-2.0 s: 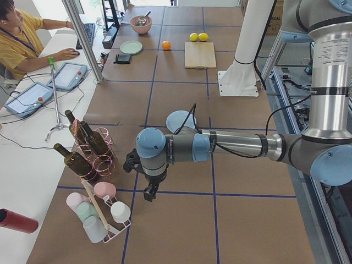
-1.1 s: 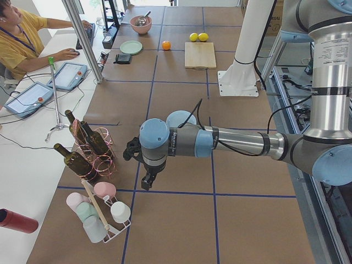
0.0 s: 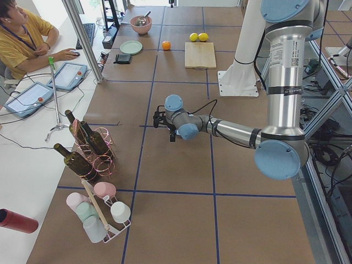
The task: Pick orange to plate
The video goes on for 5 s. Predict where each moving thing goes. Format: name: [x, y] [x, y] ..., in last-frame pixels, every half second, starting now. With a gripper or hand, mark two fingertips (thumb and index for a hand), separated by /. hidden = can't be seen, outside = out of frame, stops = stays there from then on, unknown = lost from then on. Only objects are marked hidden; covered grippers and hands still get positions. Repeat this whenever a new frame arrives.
light blue plate: [181, 122] [180, 117] [179, 112] [178, 106] [172, 91] [168, 79] stops
hand on the left: [37, 47]/[35, 53] [39, 47]/[37, 52] [41, 46]/[40, 52] [43, 46]/[41, 52] [41, 46]/[39, 52] [39, 47]/[37, 52] [38, 47]/[36, 52] [37, 47]/[35, 52] [35, 47]/[34, 52] [36, 44]/[35, 48] [38, 40]/[36, 43]
robot's left gripper: [173, 140]/[174, 126] [178, 139]/[178, 128] [179, 136]/[179, 132] [178, 111]/[178, 110] [167, 86]/[167, 86] [168, 87]/[168, 87] [170, 88]/[170, 87] [168, 85]/[167, 73] stops
robot's right gripper: [173, 9]/[171, 5] [173, 9]/[171, 5] [173, 9]/[171, 5] [173, 9]/[171, 5] [173, 9]/[171, 6] [172, 9]/[171, 6] [172, 13]/[170, 9] [168, 26]/[168, 23] [165, 40]/[166, 36] [167, 46]/[167, 41] [167, 47]/[167, 42]

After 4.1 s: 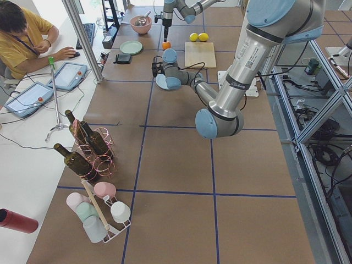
orange: [166, 45] [166, 45] [166, 45] [166, 45] [166, 45] [167, 52] [168, 61] [169, 70] [169, 75] stops
hand on the left: [35, 47]/[34, 52] [36, 43]/[35, 47] [38, 39]/[36, 42] [40, 35]/[37, 37] [39, 35]/[37, 38] [38, 35]/[35, 38] stops
robot's left gripper: [168, 85]/[168, 73] [169, 87]/[168, 75] [169, 87]/[168, 75] [169, 87]/[168, 75] [169, 86]/[168, 74] [167, 81]/[166, 68] [164, 87]/[165, 73] [161, 107]/[164, 94] [161, 111]/[164, 97] stops
robot's right gripper: [166, 43]/[166, 38] [167, 47]/[167, 41] [167, 48]/[167, 42] [167, 49]/[168, 43] [168, 50]/[168, 45] [166, 50]/[166, 46] [164, 57]/[165, 53] [169, 74]/[171, 70] [168, 81]/[171, 76] stops

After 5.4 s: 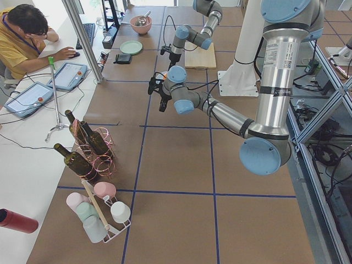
hand on the left: [36, 35]/[32, 37] [32, 36]/[28, 37] [30, 36]/[26, 37] [30, 37]/[26, 38] [31, 37]/[29, 40] [31, 37]/[29, 40] [31, 38]/[29, 40] [33, 40]/[31, 44] [35, 43]/[34, 49] [39, 46]/[37, 52] [44, 50]/[41, 56]
robot's left gripper: [161, 109]/[164, 96] [159, 114]/[163, 101] [147, 139]/[157, 126] [135, 170]/[147, 154] [141, 177]/[150, 159] [151, 186]/[160, 167] [155, 189]/[162, 170] [148, 181]/[157, 163] [154, 185]/[161, 166] stops
robot's right gripper: [169, 77]/[171, 71] [173, 53]/[174, 48] [167, 28]/[166, 22] [163, 8]/[161, 4] [166, 1]/outside [168, 4]/[165, 0] [169, 7]/[167, 3] [171, 7]/[169, 2] [170, 8]/[167, 4] stops

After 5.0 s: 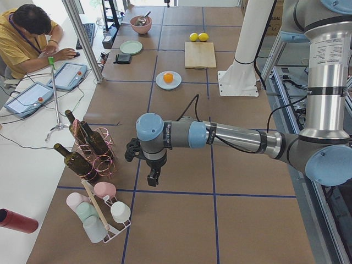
hand on the right: [73, 50]/[77, 53] [73, 50]/[77, 53] [73, 50]/[77, 53] [73, 50]/[77, 53] [73, 50]/[77, 53] [73, 50]/[77, 53] [70, 49]/[75, 51] [63, 45]/[69, 46] stops

